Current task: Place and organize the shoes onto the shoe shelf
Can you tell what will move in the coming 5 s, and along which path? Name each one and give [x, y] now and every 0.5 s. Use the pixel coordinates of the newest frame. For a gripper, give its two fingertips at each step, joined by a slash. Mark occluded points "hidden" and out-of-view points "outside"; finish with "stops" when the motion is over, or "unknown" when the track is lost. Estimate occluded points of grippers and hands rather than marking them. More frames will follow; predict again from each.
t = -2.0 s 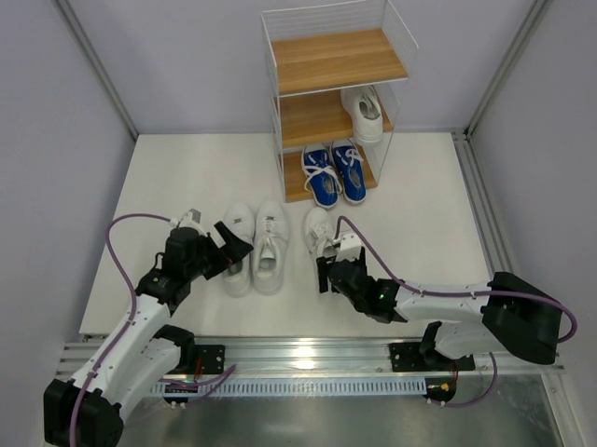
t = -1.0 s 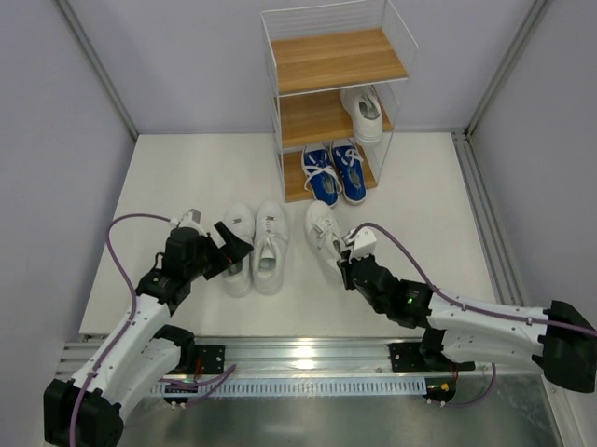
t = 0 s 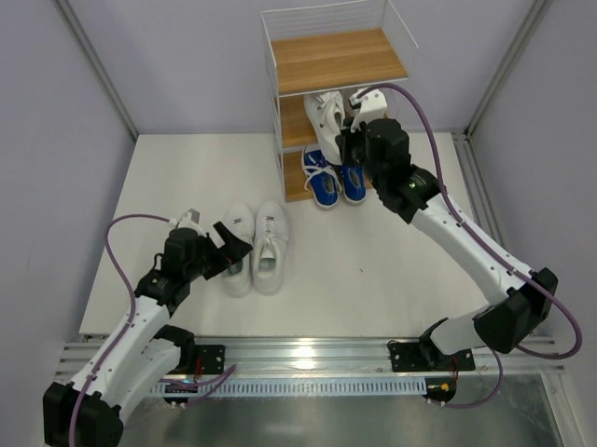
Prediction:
large white sneaker: [271, 247] [271, 247] [271, 247] [271, 247] [271, 247] [271, 247] [271, 247] [277, 246] [285, 245] stops
robot's left gripper: [227, 260]/[250, 246] [225, 260]/[247, 246] [224, 261]/[246, 246] [223, 261]/[246, 246] [224, 261]/[247, 246] [218, 261]/[242, 246] [209, 263]/[234, 247] stops
robot's right gripper: [340, 137]/[343, 137] [333, 136]/[336, 135] [335, 131]/[337, 130] [322, 120]/[345, 117] [316, 161]/[342, 154] [279, 277]/[301, 261] [257, 283]/[289, 272] [252, 278]/[284, 273] [285, 277]/[317, 271] [305, 277]/[332, 262] [289, 278]/[313, 259]

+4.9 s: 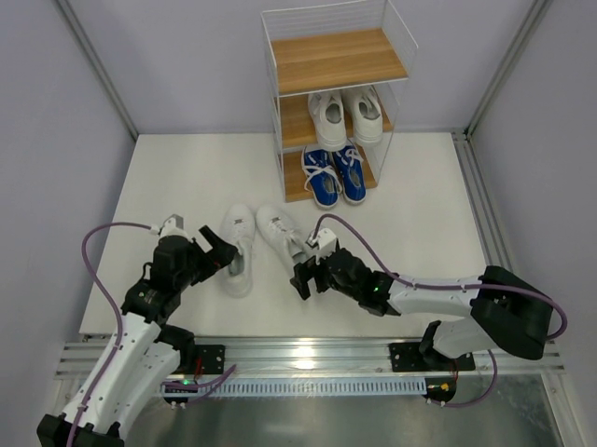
large white sneaker: [288, 246] [288, 246] [296, 246] [307, 241] [340, 179] [394, 68] [379, 65] [374, 61] [380, 52] [379, 59] [379, 59]
robot's right gripper: [291, 280]/[315, 262] [290, 263]/[314, 249] [299, 259]/[305, 255] [321, 257]/[329, 252] [351, 209]/[362, 202] [410, 98]/[428, 93] [388, 77]/[401, 71] [386, 74]/[399, 70] [388, 62]/[402, 59] [378, 49]/[412, 45] [399, 34]/[450, 24]

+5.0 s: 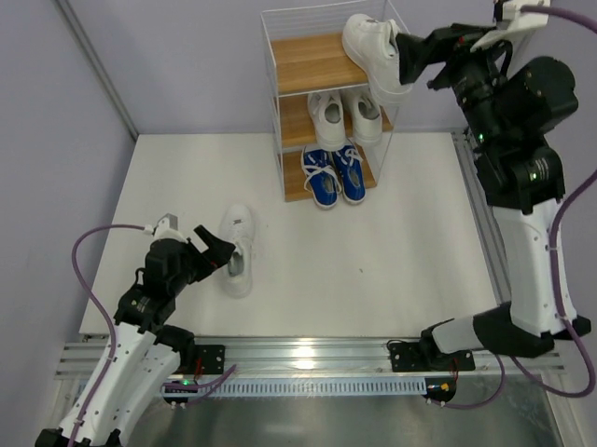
large white sneaker: [237, 250] [237, 250] [237, 250] [237, 250] [239, 250] [243, 250] [291, 240] [320, 237] stops
robot's left gripper: [209, 261]/[233, 245] [207, 260]/[231, 244] [210, 264]/[241, 252] [224, 265]/[247, 262] [243, 264]/[246, 264] [246, 263]/[248, 262] [307, 247]/[310, 245] [317, 254]/[326, 245] [318, 259]/[341, 240] [276, 252]/[303, 239] [251, 256]/[279, 246]
robot's right gripper: [399, 34]/[450, 24] [289, 246]/[316, 221] [289, 259]/[318, 240] [301, 268]/[330, 252] [310, 269]/[339, 254] [322, 275]/[351, 259] [328, 274]/[358, 259] [332, 276]/[361, 261] [337, 274]/[367, 261] [343, 276]/[373, 263] [329, 277]/[352, 259]

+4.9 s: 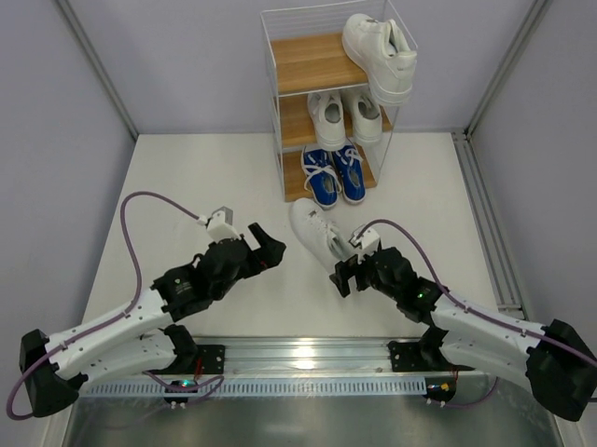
large white sneaker: [323, 237] [322, 238] [323, 246] [333, 255] [325, 264] [315, 271] [313, 272] [313, 273] [316, 269] [326, 195] [330, 102]
robot's left gripper: [255, 255]/[283, 244] [242, 258]/[270, 248] [238, 259]/[266, 249] [236, 259]/[265, 249] [231, 257]/[259, 246] [232, 259]/[261, 248] [232, 259]/[260, 248] [231, 258]/[259, 248] [228, 258]/[257, 248] [225, 258]/[253, 248] [221, 258]/[249, 247]
robot's right gripper: [330, 276]/[355, 259] [331, 263]/[352, 250] [338, 258]/[345, 253] [352, 259]/[361, 252] [342, 259]/[351, 253] [332, 295]/[343, 286] [320, 298]/[341, 282] [328, 295]/[336, 289] [331, 293]/[341, 285] [336, 235]/[350, 225] [347, 129]/[367, 122]

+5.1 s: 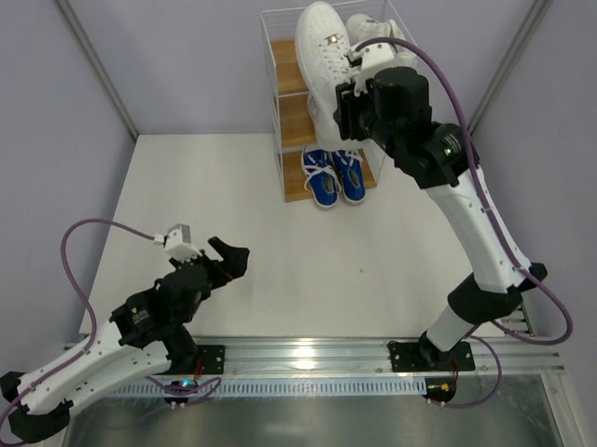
large white sneaker: [331, 75] [336, 54] [325, 46] [318, 48] [315, 49] [314, 51] [314, 51] [314, 51] [315, 51] [315, 53] [316, 58]
robot's left gripper: [219, 259]/[247, 248] [212, 263]/[238, 251] [209, 264]/[235, 252] [202, 265]/[227, 252] [200, 266]/[226, 253] [197, 268]/[222, 255] [192, 270]/[218, 257] [190, 272]/[215, 259] stops
robot's right gripper: [339, 113]/[358, 107] [337, 92]/[356, 87] [326, 80]/[345, 76] [319, 82]/[337, 78] [309, 66]/[341, 60] [314, 41]/[349, 35] [311, 103]/[349, 91] [314, 107]/[353, 98] [316, 89]/[354, 80] [305, 100]/[336, 91] [310, 101]/[341, 91]

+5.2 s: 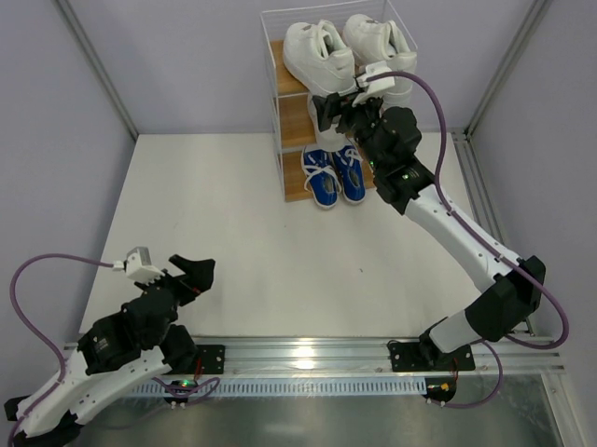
large white sneaker: [320, 61] [316, 62] [308, 62] [310, 62] [324, 60] [333, 57] [335, 59] stops
robot's left gripper: [187, 274]/[212, 259] [189, 273]/[214, 259] [189, 273]/[214, 259] [188, 273]/[214, 259] [189, 273]/[214, 259] [189, 274]/[214, 259] [188, 274]/[213, 260] [188, 274]/[213, 260] [196, 267]/[223, 256] [227, 240]/[259, 239] [238, 218]/[273, 222]
robot's right gripper: [315, 97]/[347, 86] [311, 101]/[342, 90] [299, 104]/[329, 93] [301, 103]/[333, 95] [317, 98]/[351, 95] [325, 94]/[358, 90] [324, 99]/[363, 92] [345, 133]/[384, 123] [354, 233]/[383, 219] [351, 261]/[376, 252] [344, 270]/[368, 263]

